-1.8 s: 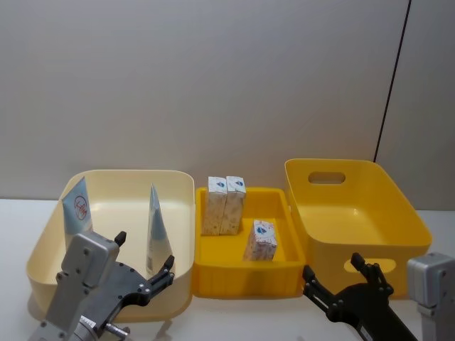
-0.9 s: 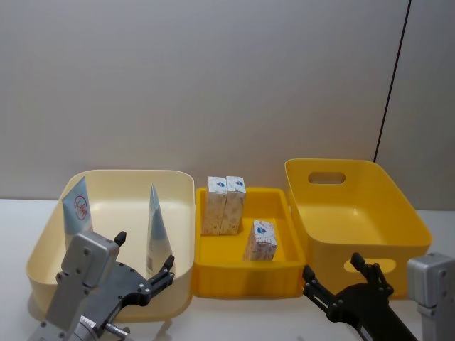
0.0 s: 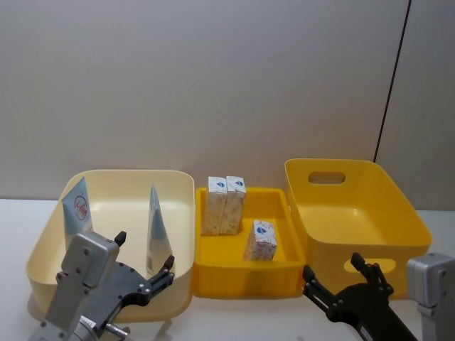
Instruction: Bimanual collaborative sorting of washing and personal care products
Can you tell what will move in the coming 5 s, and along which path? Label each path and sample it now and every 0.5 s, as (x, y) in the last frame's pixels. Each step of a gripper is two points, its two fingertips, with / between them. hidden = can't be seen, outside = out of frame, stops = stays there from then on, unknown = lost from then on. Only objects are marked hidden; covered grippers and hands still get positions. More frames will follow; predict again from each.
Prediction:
robot's right gripper: (306, 268)/(353, 254) (296, 266)/(342, 252) (264, 261)/(308, 247) (244, 258)/(289, 247) (249, 253)/(294, 242) (246, 249)/(291, 239) (242, 247)/(286, 237) (240, 242)/(282, 231) (245, 236)/(275, 229) (251, 234)/(269, 230) (250, 234)/(269, 229)

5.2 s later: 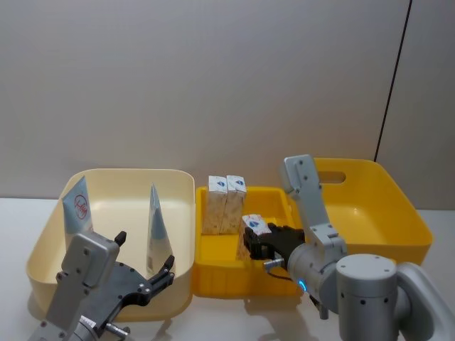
floral tissue pack: (253, 239) (254, 215) (304, 176) (353, 138) (377, 143) (352, 177) (328, 216) (325, 218) (323, 221) stops
robot's left gripper: (124, 233)/(169, 257) (124, 233)/(169, 257) (124, 233)/(169, 257) (124, 233)/(169, 257) (124, 233)/(169, 257) (124, 233)/(169, 257) (124, 233)/(169, 257) (124, 231)/(169, 255) (131, 223)/(174, 246) (138, 207)/(180, 231) (140, 193)/(181, 217)
robot's right gripper: (249, 230)/(268, 225) (249, 196)/(267, 191) (272, 144)/(292, 138) (344, 116)/(366, 109) (379, 127)/(401, 122) (349, 138)/(368, 136) (320, 143)/(352, 141) (308, 145)/(349, 143) stops

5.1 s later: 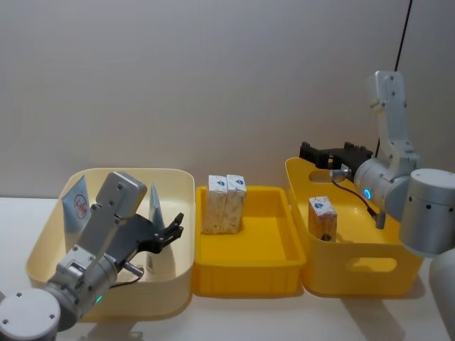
blue and white cleanser tube: (159, 237) (157, 236) (157, 235) (157, 234) (153, 234) (142, 234) (130, 234) (122, 232) (122, 229) (127, 220) (123, 226)
robot's left gripper: (142, 192)/(180, 215) (151, 193)/(171, 205) (157, 197)/(164, 201) (158, 197)/(163, 200) (176, 200)/(181, 203) (171, 196)/(175, 199) (134, 194)/(138, 197) (121, 194)/(125, 197) (125, 188)/(130, 191) (132, 175)/(136, 178) (136, 171)/(140, 174)

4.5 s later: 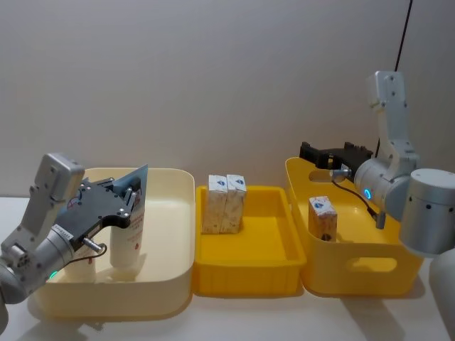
blue and white cleanser tube: (127, 220) (123, 226) (120, 233) (118, 236) (120, 236) (121, 235) stops
robot's left gripper: (132, 175)/(136, 178) (136, 171)/(140, 174) (142, 178)/(146, 181) (146, 182)/(150, 185) (143, 177)/(161, 189) (134, 172)/(169, 195) (141, 161)/(179, 191) (151, 157)/(187, 190) (140, 171)/(173, 201) (120, 176)/(151, 203) (121, 173)/(150, 203)

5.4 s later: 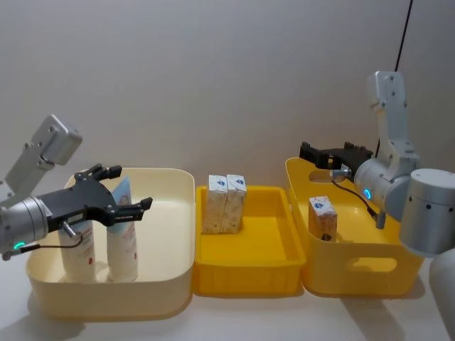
blue and white cleanser tube: (122, 232) (121, 232) (117, 229) (116, 228) (115, 227) (113, 225) (111, 223) (110, 223) (109, 223) (108, 222) (111, 214)
robot's left gripper: (121, 168)/(150, 199) (110, 163)/(141, 193) (95, 175)/(128, 202) (96, 184)/(128, 210) (101, 188)/(130, 211) (109, 194)/(124, 206) (111, 196)/(121, 204) (112, 197)/(120, 204) (112, 197)/(120, 204) (112, 197)/(119, 204) (114, 188)/(122, 195)

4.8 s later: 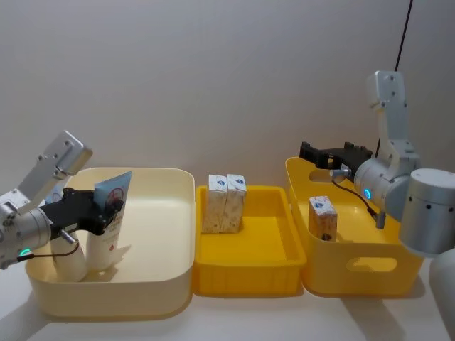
blue and white cleanser tube: (107, 221) (117, 203) (129, 191) (129, 170) (128, 153) (126, 141) (130, 134) (136, 132) (142, 133) (150, 140) (155, 144)
robot's left gripper: (111, 194)/(119, 201) (122, 177)/(130, 184) (134, 167)/(141, 176) (135, 150)/(142, 160) (135, 127)/(142, 138) (132, 115)/(139, 127) (130, 107)/(137, 119) (137, 105)/(144, 116) (149, 107)/(155, 119) (156, 113)/(162, 124) (161, 117)/(167, 129)
robot's right gripper: (305, 146)/(346, 144) (305, 146)/(346, 144) (305, 146)/(346, 144) (305, 146)/(346, 144) (293, 141)/(334, 137) (271, 143)/(309, 133) (243, 152)/(279, 137) (208, 171)/(240, 149) (165, 194)/(191, 162) (137, 196)/(160, 158) (131, 190)/(156, 151)

